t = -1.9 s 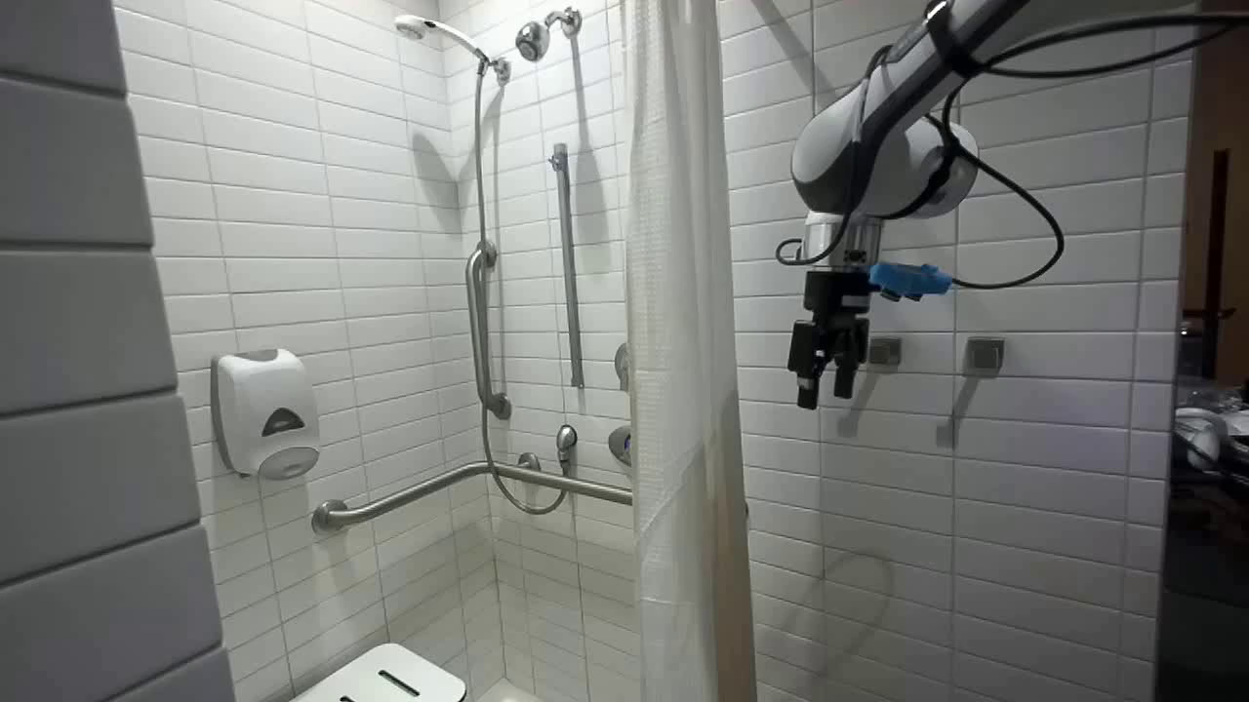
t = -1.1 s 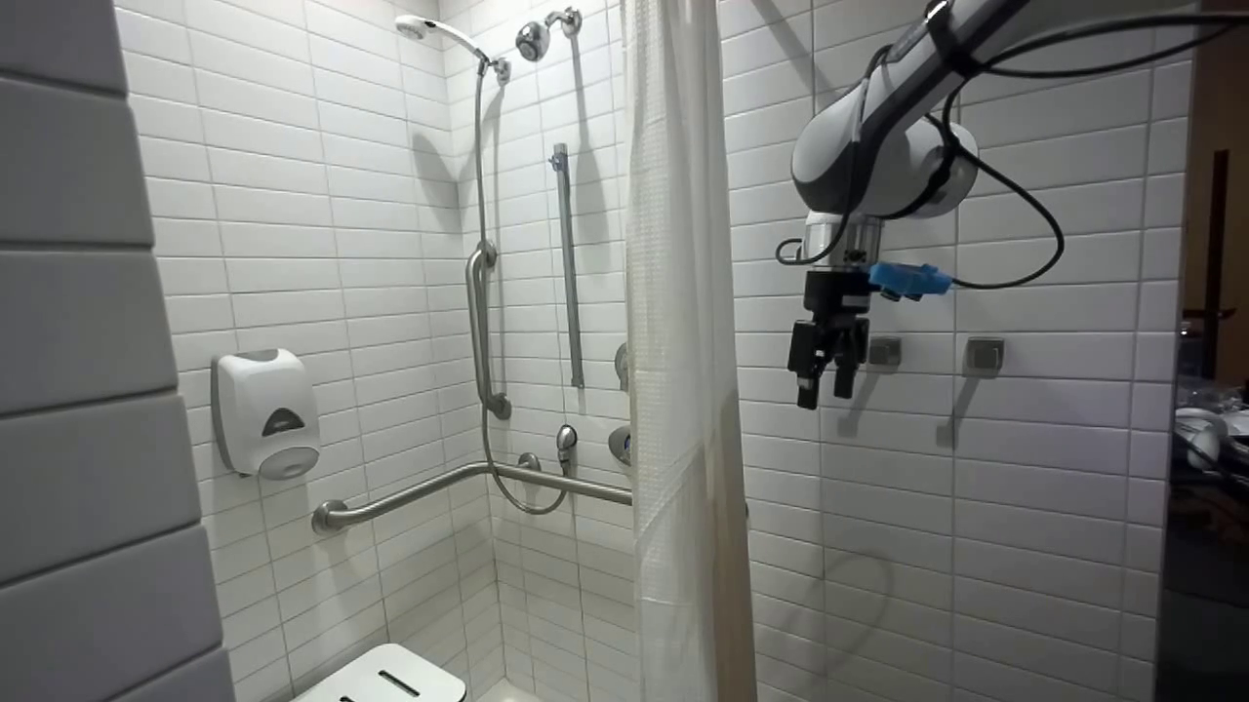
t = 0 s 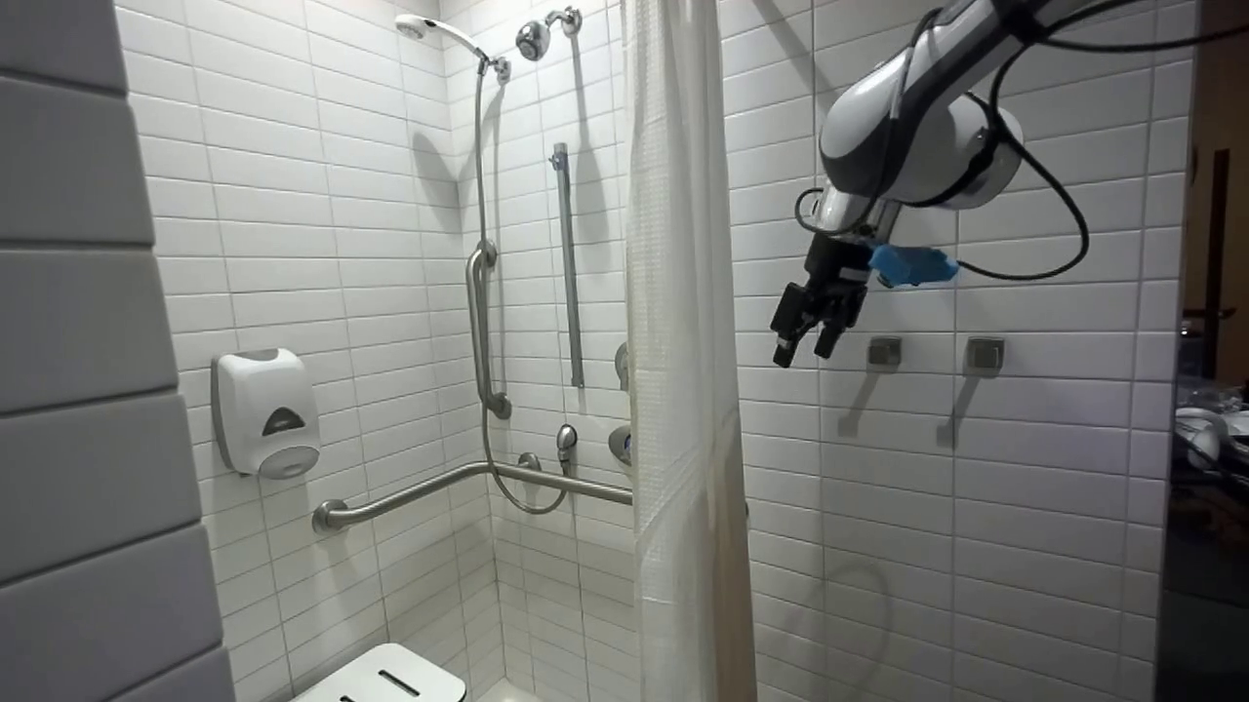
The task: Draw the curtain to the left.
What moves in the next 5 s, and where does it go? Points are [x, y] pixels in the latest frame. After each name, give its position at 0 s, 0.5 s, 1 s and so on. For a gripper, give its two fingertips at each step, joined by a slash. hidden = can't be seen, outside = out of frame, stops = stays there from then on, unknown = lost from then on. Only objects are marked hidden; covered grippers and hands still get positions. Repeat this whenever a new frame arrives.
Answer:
gripper: [819, 359]/[782, 369] [820, 314]/[779, 322] [804, 230]/[755, 225] [804, 135]/[757, 109] [825, 59]/[780, 22] [775, 134]/[727, 110] [762, 145]/[711, 129] [758, 138]/[706, 119] stops

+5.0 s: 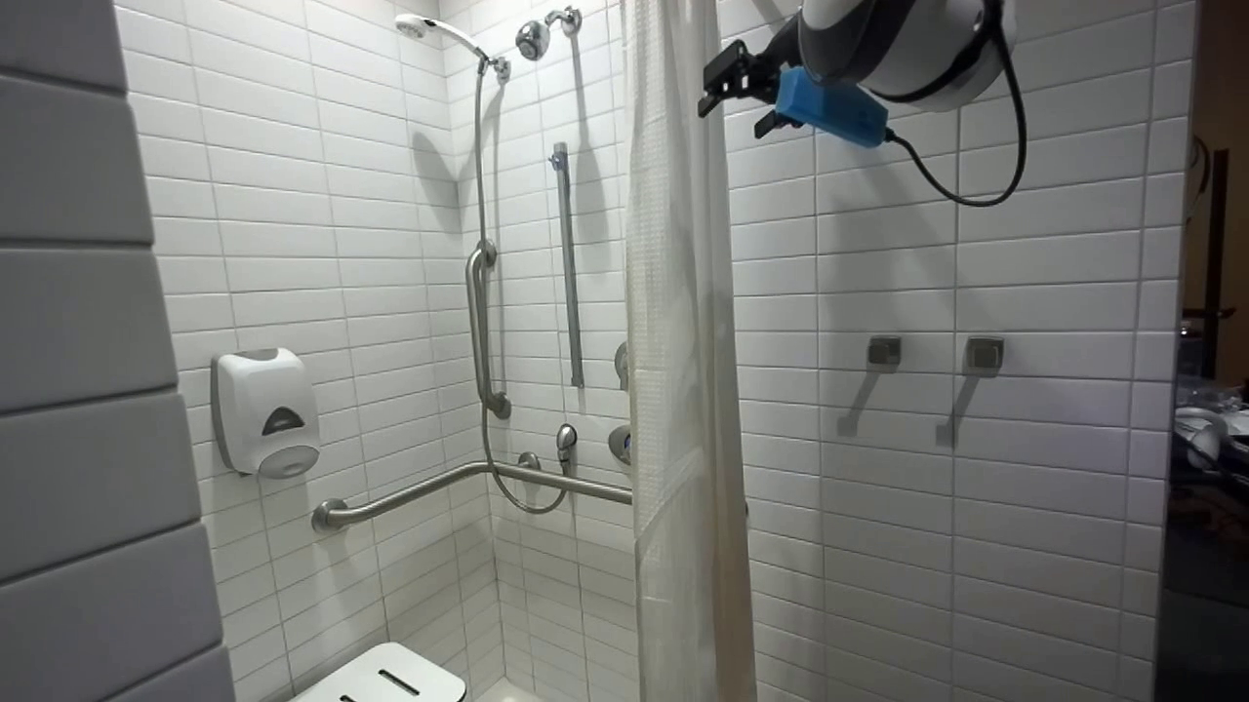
gripper: [754, 133]/[702, 114] [746, 92]/[694, 73] [722, 105]/[672, 89] [721, 104]/[671, 88] [714, 104]/[664, 88] [683, 92]/[634, 74] [684, 92]/[634, 74] [684, 88]/[634, 70] [673, 81]/[630, 63] [648, 110]/[634, 105] [615, 107]/[614, 106]

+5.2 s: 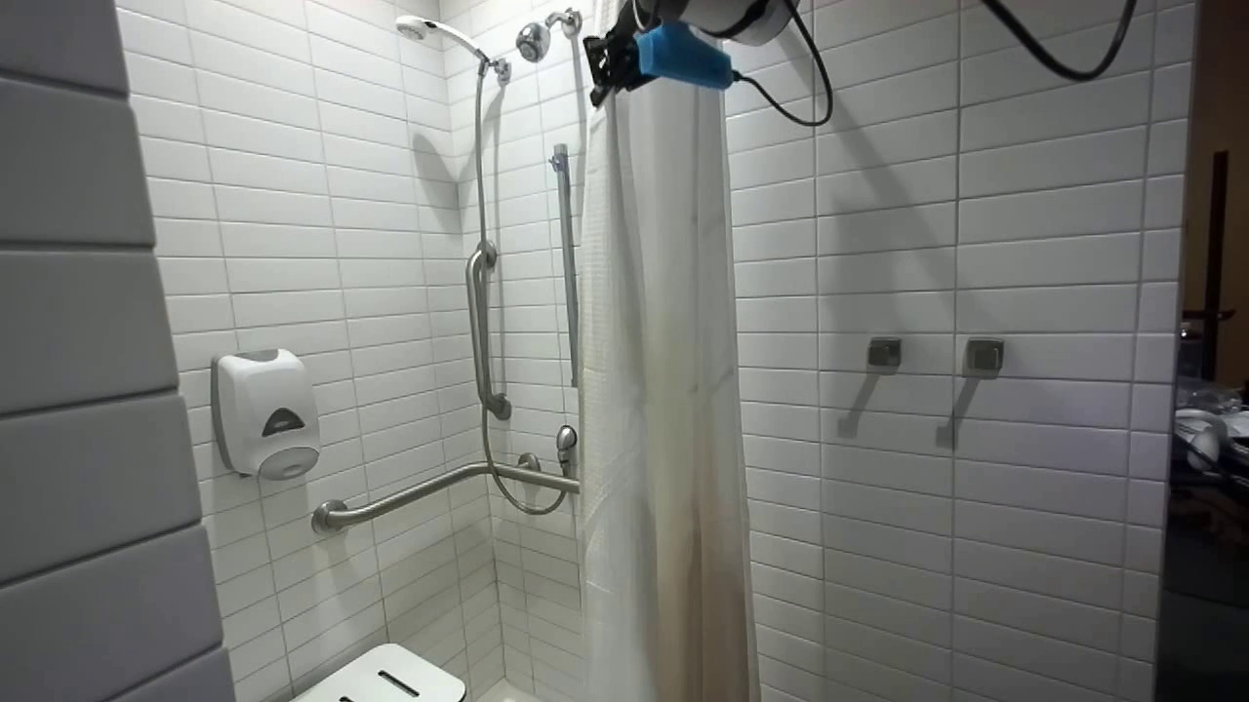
white shower curtain: [662, 363] [651, 361] [646, 355] [636, 350] [615, 347] [606, 345] [600, 343] [597, 339] [601, 342] stops
gripper: [597, 102]/[596, 102] [575, 93]/[574, 93] [555, 83]/[554, 84] [523, 74]/[522, 74] [472, 57]/[472, 57] [448, 44]/[447, 45] [437, 34]/[437, 35] [431, 25]/[430, 26] [430, 20]/[430, 21] stops

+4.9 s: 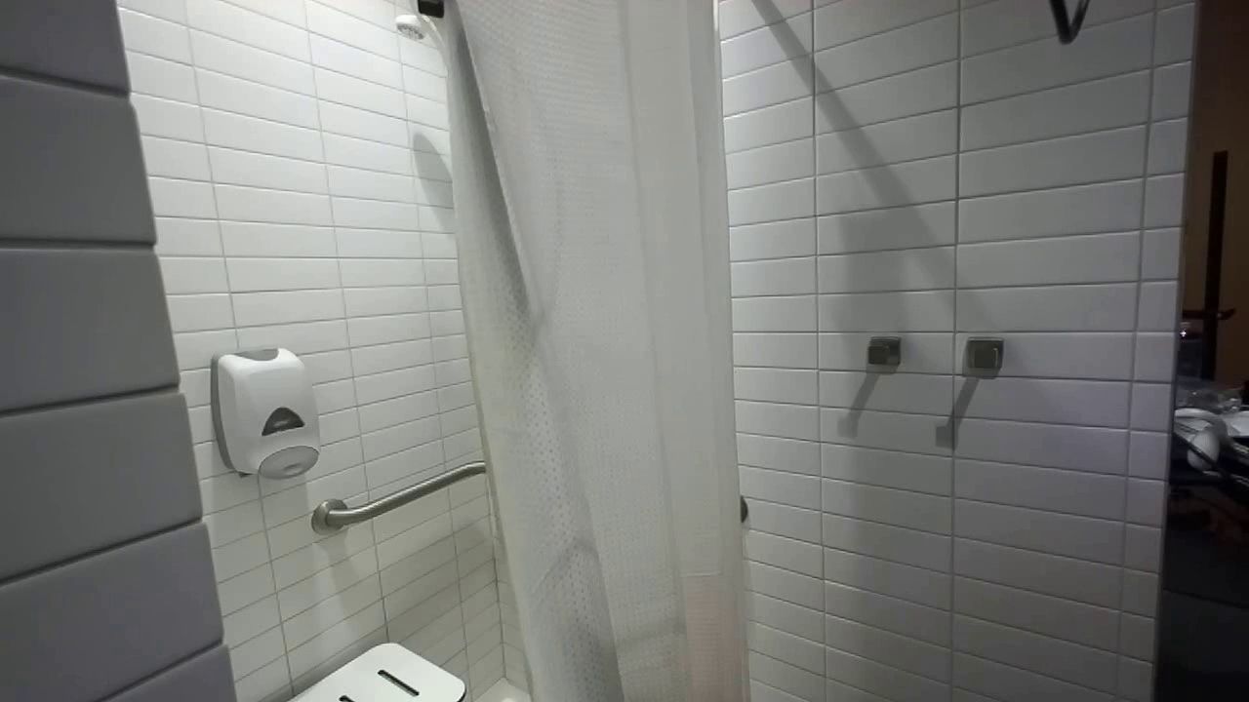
white shower curtain: [605, 347] [596, 351] [594, 351] [590, 348] [591, 349] [595, 351] [593, 349] [562, 347] [531, 345] [508, 346] [488, 347]
gripper: [432, 15]/[432, 16] [432, 15]/[432, 17] [437, 17]/[437, 18] [437, 17]/[437, 18] [437, 17]/[437, 18] [437, 17]/[437, 18] outside outside outside outside outside

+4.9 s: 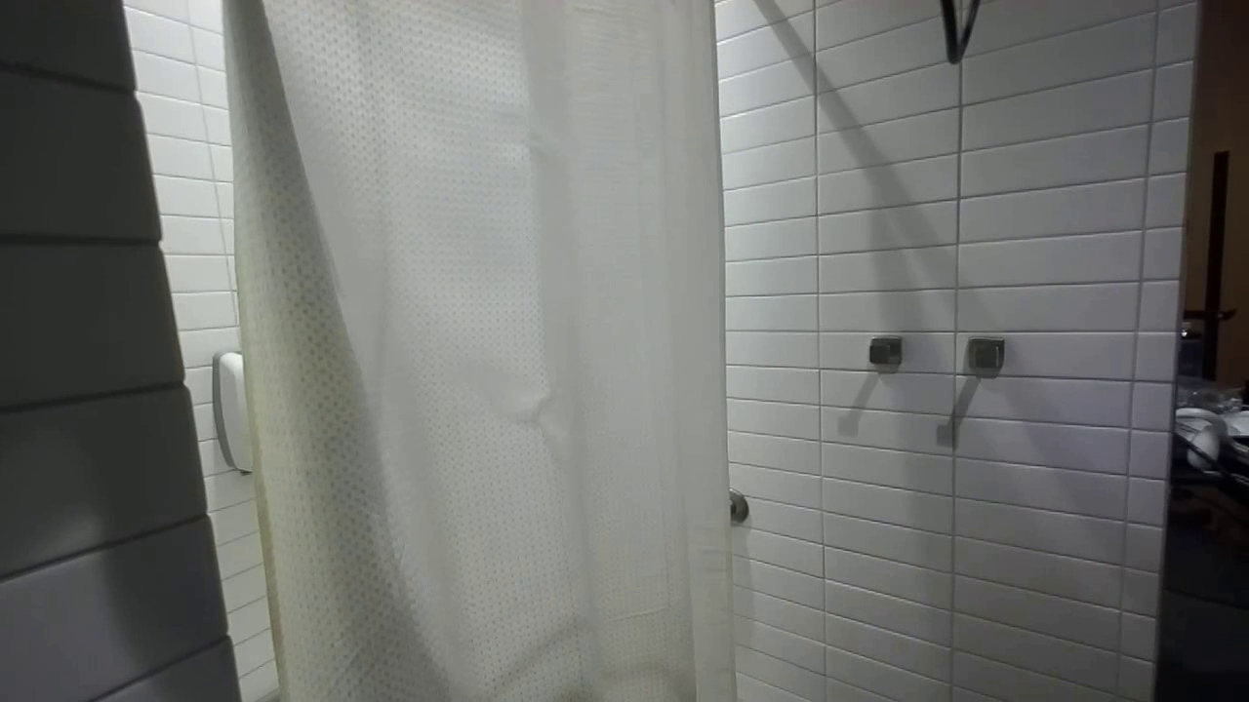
white shower curtain: [488, 347] [488, 347] [486, 347] [489, 347] [513, 347] [543, 347] [592, 348] stops

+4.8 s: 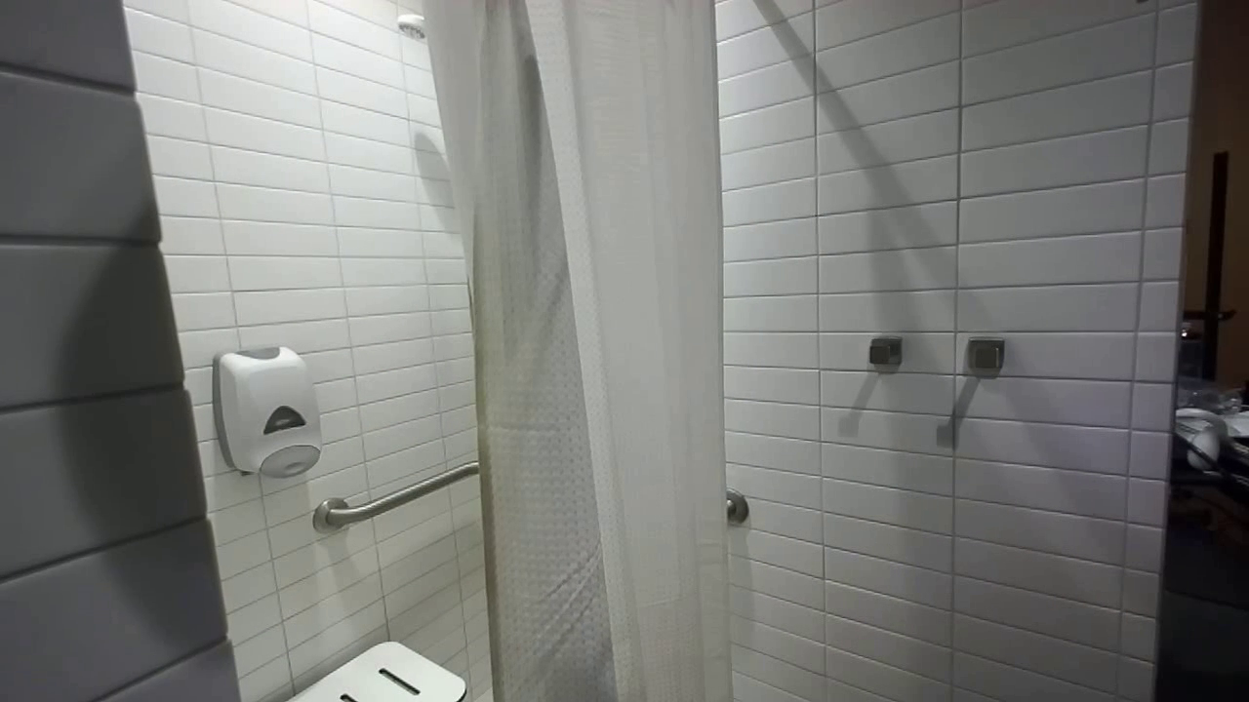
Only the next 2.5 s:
white shower curtain: [599, 345] [592, 349] [574, 346] [556, 342] stops
gripper: outside outside outside outside outside/[635, 53] [729, 136]/[677, 185]

